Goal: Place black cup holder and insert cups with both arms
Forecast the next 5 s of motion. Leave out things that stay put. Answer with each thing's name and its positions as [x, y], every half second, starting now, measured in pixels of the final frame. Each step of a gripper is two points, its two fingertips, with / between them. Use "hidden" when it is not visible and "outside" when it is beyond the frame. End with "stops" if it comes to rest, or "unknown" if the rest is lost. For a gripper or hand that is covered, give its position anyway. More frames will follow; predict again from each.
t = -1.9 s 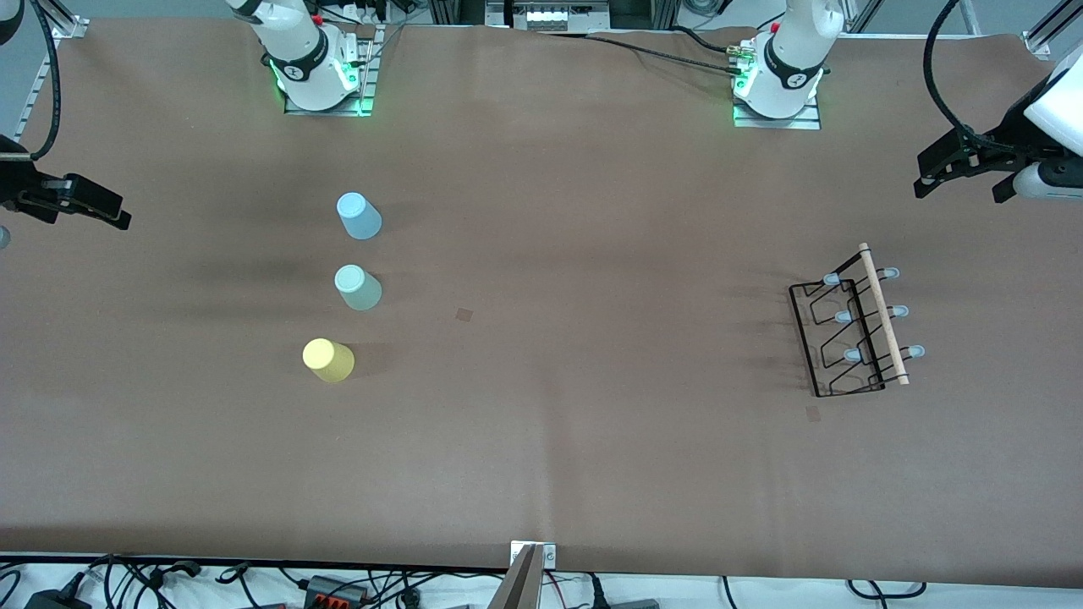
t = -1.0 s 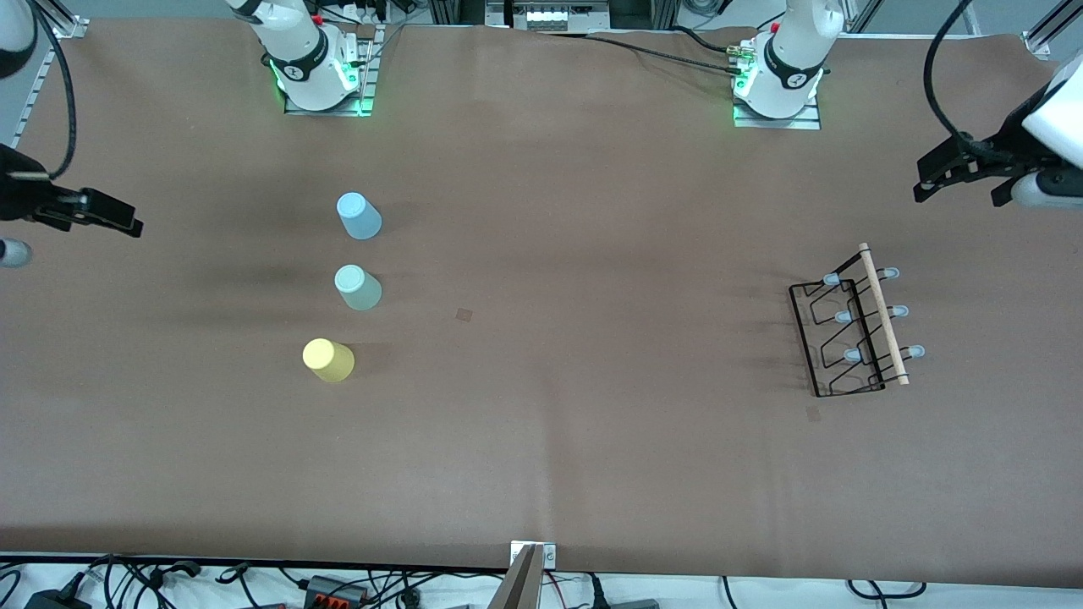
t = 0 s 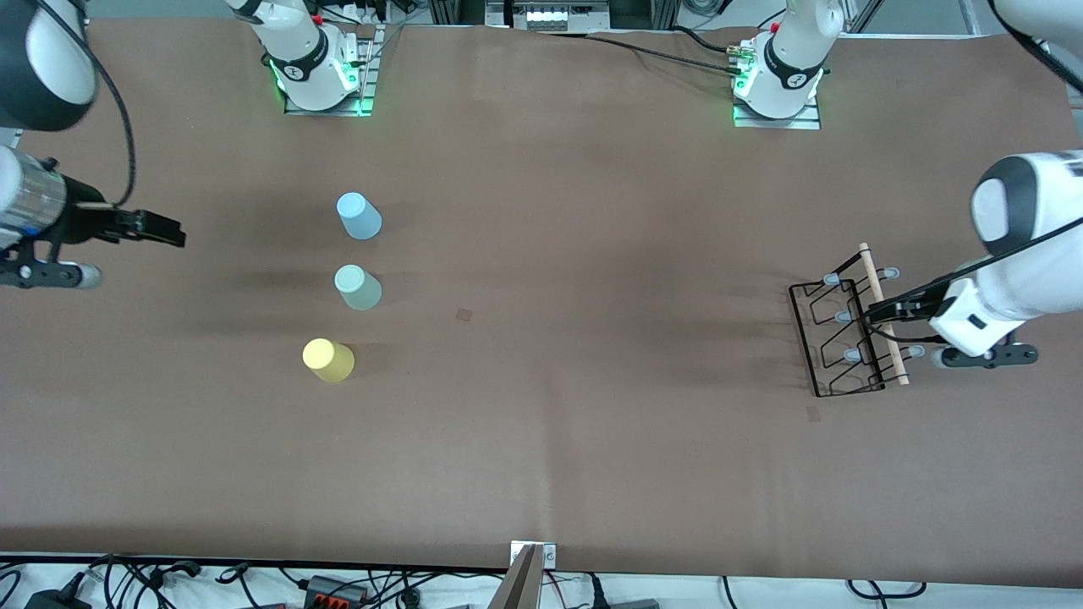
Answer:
black wire cup holder with wooden handle: [851, 326] [850, 326] [848, 326] [845, 319] [751, 298] [658, 281] [605, 284] [584, 284] stops
pale green cup: [357, 288] [357, 288] [357, 288] [357, 288] [357, 288] [357, 288] [358, 288] [361, 288] [350, 293] [398, 269] [462, 238]
robot's left gripper: [873, 318]/[927, 315] [855, 324]/[897, 321] [871, 323]/[880, 323] [871, 317]/[880, 317] [775, 294]/[784, 295] [661, 270]/[670, 270] [596, 270]/[605, 270] [578, 272]/[586, 272] [576, 277]/[608, 276] [669, 265]/[729, 265] [833, 264]/[901, 268]
robot's right gripper: [121, 237]/[180, 241] [191, 277]/[245, 277] [270, 301]/[321, 302] [312, 302]/[358, 305] [318, 296]/[363, 300] [332, 288]/[375, 294] [334, 286]/[376, 291] [342, 287]/[371, 290] [328, 292]/[358, 294] [323, 270]/[356, 274] [459, 201]/[492, 212]

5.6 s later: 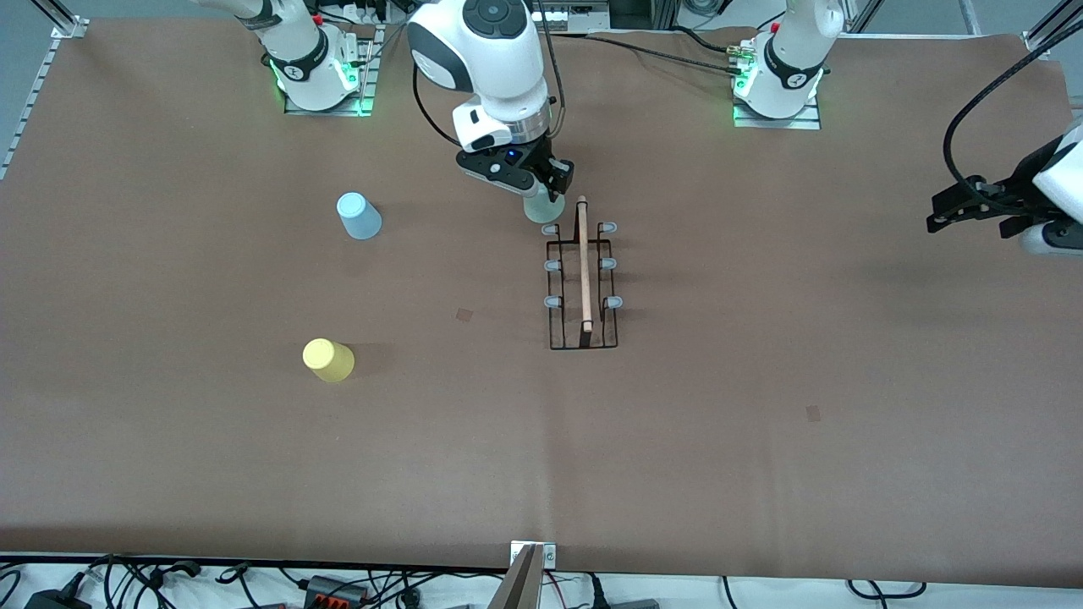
pale green cup: [541, 200] [545, 207] [548, 214] [549, 221] [544, 229] [539, 236] [541, 246] [551, 254] stops
robot's right gripper: [523, 187]/[553, 198] [530, 198]/[560, 208] [534, 204]/[564, 214] [536, 204]/[566, 215] [527, 212]/[557, 223] [526, 217]/[555, 229] [519, 228]/[548, 240] [500, 236]/[546, 249] [329, 310]/[379, 313] [289, 345]/[338, 342] [294, 350]/[341, 347]

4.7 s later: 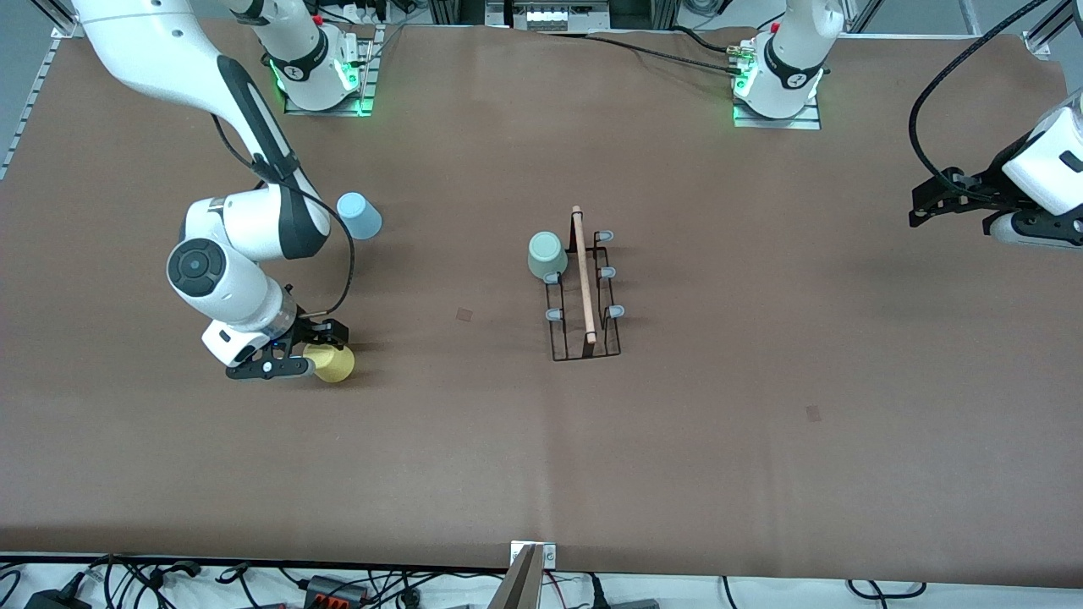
yellow cup: [328, 360] [328, 360] [328, 362] [328, 361] [336, 330] [425, 291] [472, 294] [519, 297] [544, 301] [550, 302] [557, 314]
robot's right gripper: [291, 349]/[338, 346] [294, 352]/[341, 348] [298, 357]/[342, 354] [304, 362]/[335, 359] [304, 319]/[339, 320] [408, 273]/[442, 283] [493, 267]/[527, 277] [511, 280]/[544, 288] [523, 288]/[557, 296] [528, 289]/[562, 297] [533, 293]/[566, 300]

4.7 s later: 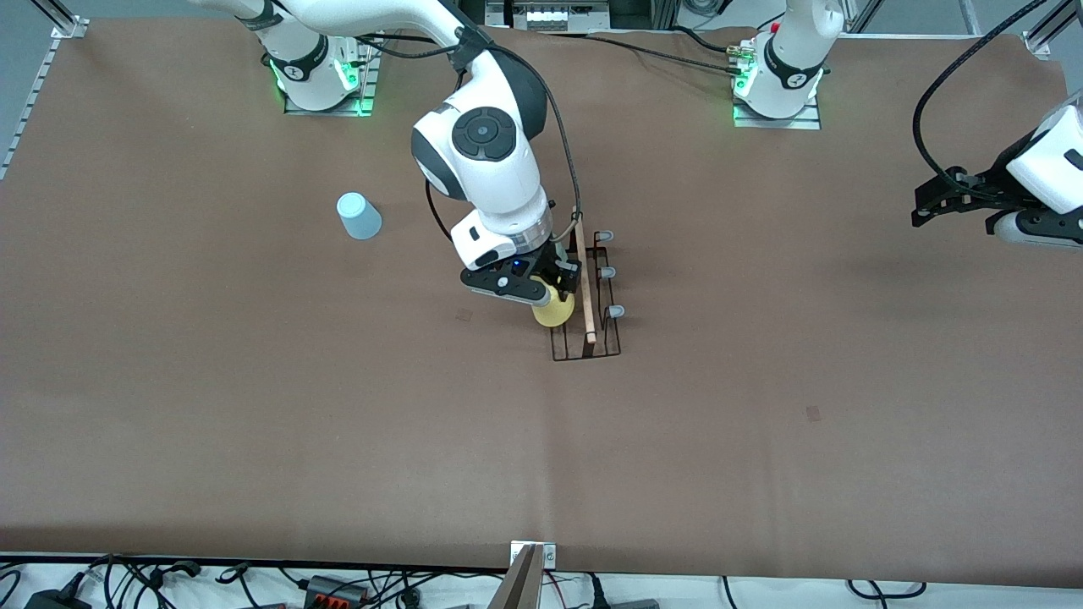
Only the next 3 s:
yellow cup: [552, 303] [559, 319] stops
robot's right gripper: [529, 290]/[563, 298] [533, 294]/[566, 301] [523, 291]/[572, 301] [352, 296]/[408, 307] [118, 252]/[185, 259] [95, 225]/[164, 232] [113, 226]/[178, 230]

